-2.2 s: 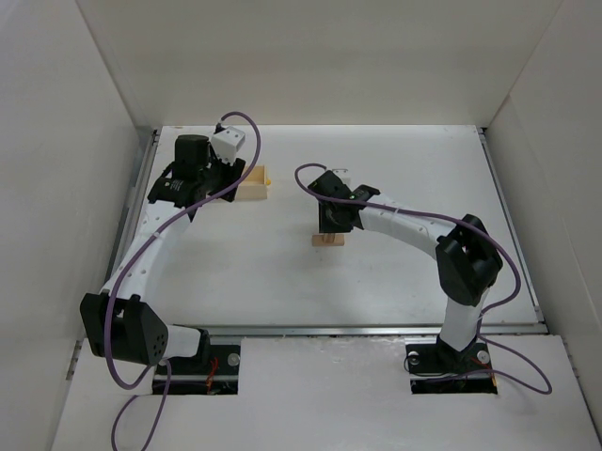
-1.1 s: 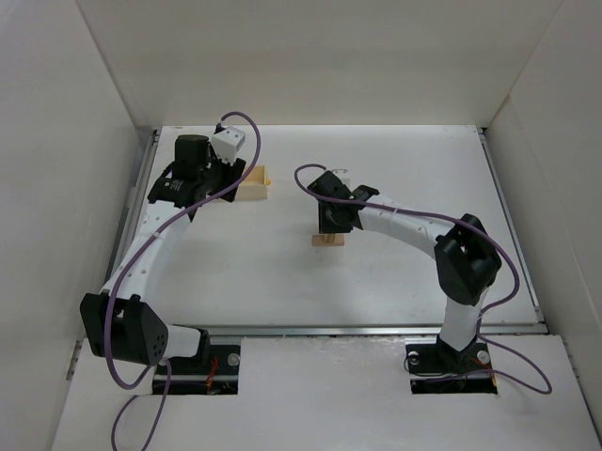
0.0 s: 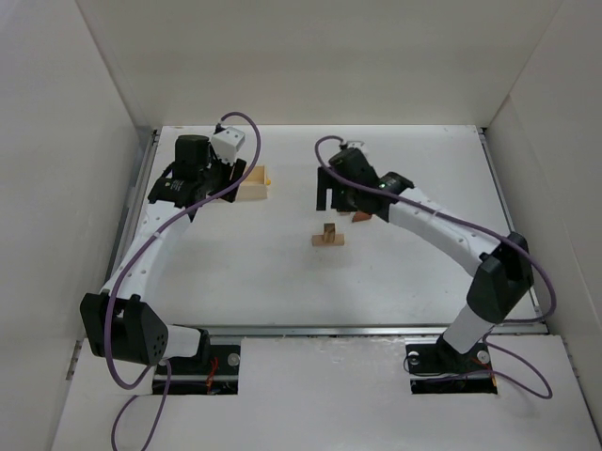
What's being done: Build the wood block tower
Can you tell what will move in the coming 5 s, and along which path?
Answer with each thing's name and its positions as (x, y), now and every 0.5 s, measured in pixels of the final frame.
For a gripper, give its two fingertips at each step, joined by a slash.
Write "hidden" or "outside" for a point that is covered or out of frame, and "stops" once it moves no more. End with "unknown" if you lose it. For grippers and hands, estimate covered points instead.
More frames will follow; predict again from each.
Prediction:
small light wood cube: (345, 208) (345, 208) (345, 208) (345, 208) (345, 209) hidden hidden (344, 190) (341, 185) hidden (345, 233)
robot's left gripper: (216, 177)/(236, 186) (198, 180)/(228, 188) (194, 180)/(229, 188) (242, 191)/(268, 205) (243, 192)/(269, 206) (243, 192)/(269, 206) (242, 192)/(268, 207) (253, 169)/(272, 196) (269, 174)/(283, 211) (255, 193)/(276, 225) (251, 196)/(273, 227)
robot's right gripper: (320, 202)/(350, 202) (336, 199)/(355, 196) (337, 206)/(354, 203) (337, 210)/(350, 208) (341, 212)/(350, 210) (351, 207)/(361, 206) (350, 216)/(360, 216) (337, 188)/(348, 188) (348, 207)/(359, 207) (346, 233)/(356, 233) (342, 239)/(352, 239)

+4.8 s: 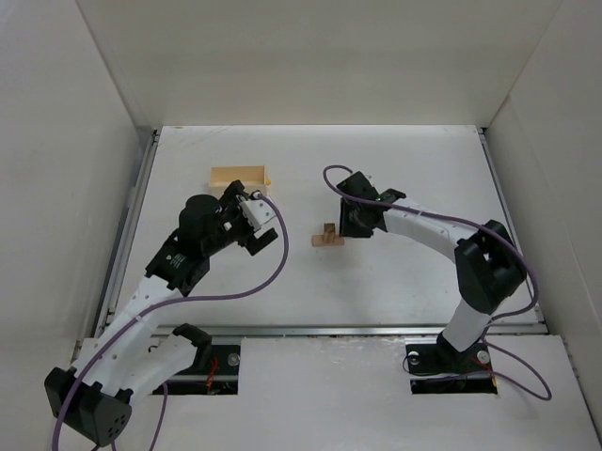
robot's right gripper: (342, 234)/(352, 235) (342, 239)/(352, 239) (341, 238)/(351, 238) (339, 237)/(348, 237) (336, 238)/(349, 238) (336, 239)/(349, 238) (342, 226)/(356, 226) (356, 236)/(369, 237) stops

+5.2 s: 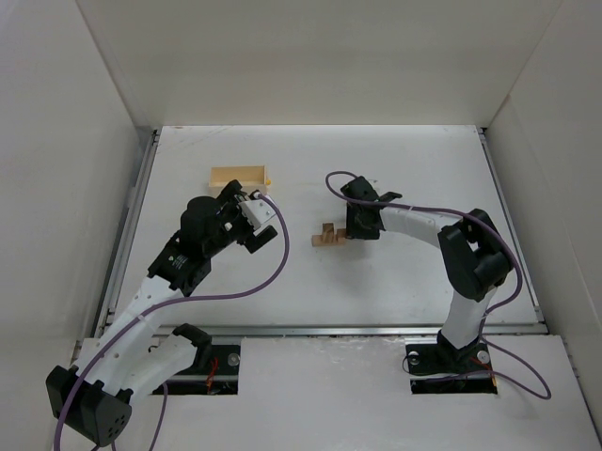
small light wood cube: hidden hidden hidden hidden hidden hidden (353, 199) (353, 199) (352, 197) (341, 194) (330, 190)
robot's left gripper: (247, 194)/(270, 224) (247, 194)/(270, 224) (247, 194)/(270, 224) (246, 194)/(269, 224) (245, 193)/(268, 223) (246, 195)/(268, 224) (243, 193)/(271, 219) (238, 196)/(267, 220) (237, 198)/(266, 222) (245, 192)/(269, 222) (289, 173)/(303, 213)
robot's right gripper: (352, 236)/(364, 237) (349, 236)/(361, 236) (349, 232)/(361, 232) (347, 230)/(360, 230) (346, 230)/(358, 229) (358, 209)/(374, 211) (345, 184)/(369, 187) (345, 200)/(361, 202) (348, 197)/(358, 198) (341, 167)/(351, 164) (324, 195)/(332, 189)

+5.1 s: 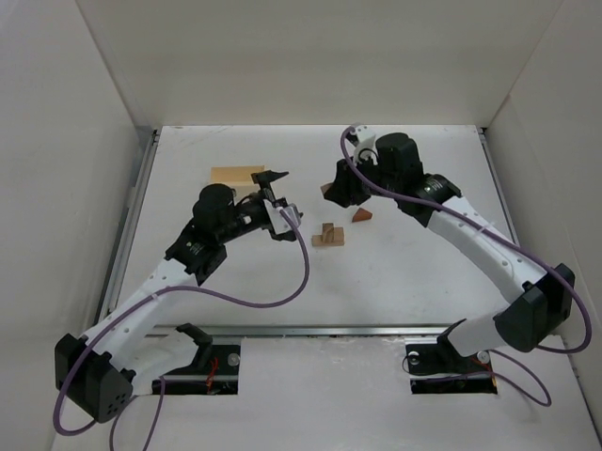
small light wood cube: (328, 190) hidden hidden hidden (291, 257) stops
robot's left gripper: (288, 173)/(303, 212) (228, 202)/(262, 222) (207, 214)/(245, 223) (208, 215)/(246, 224) (203, 215)/(242, 221) (211, 207)/(248, 222) (277, 219)/(285, 251) (293, 234)/(299, 257) (287, 244)/(296, 262) (292, 251)/(297, 262) (289, 251)/(295, 262)
robot's right gripper: (324, 194)/(333, 189) (305, 220)/(316, 218) (304, 231)/(316, 230) (300, 242)/(311, 240) (283, 260)/(296, 257) (292, 230)/(317, 226) (392, 176)/(422, 184) (401, 190)/(432, 195) (402, 189)/(433, 192) stops

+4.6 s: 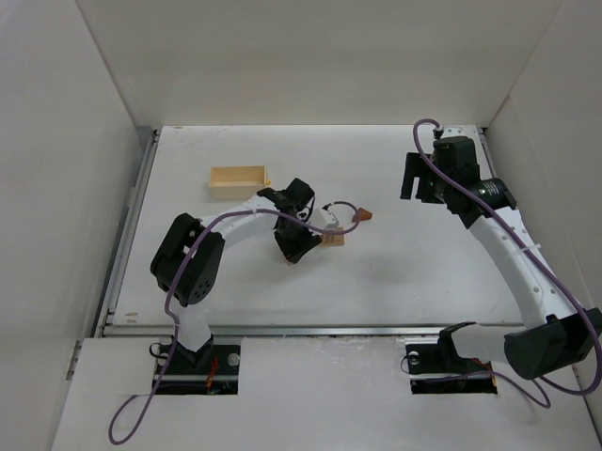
small light wood cube: (291, 257) (290, 257) (291, 247) hidden hidden (315, 233) stops
robot's left gripper: (291, 251)/(297, 261) (290, 252)/(294, 260) (290, 246)/(292, 253) (312, 222)/(311, 230) (315, 229)/(314, 236) (319, 228)/(319, 236) stops

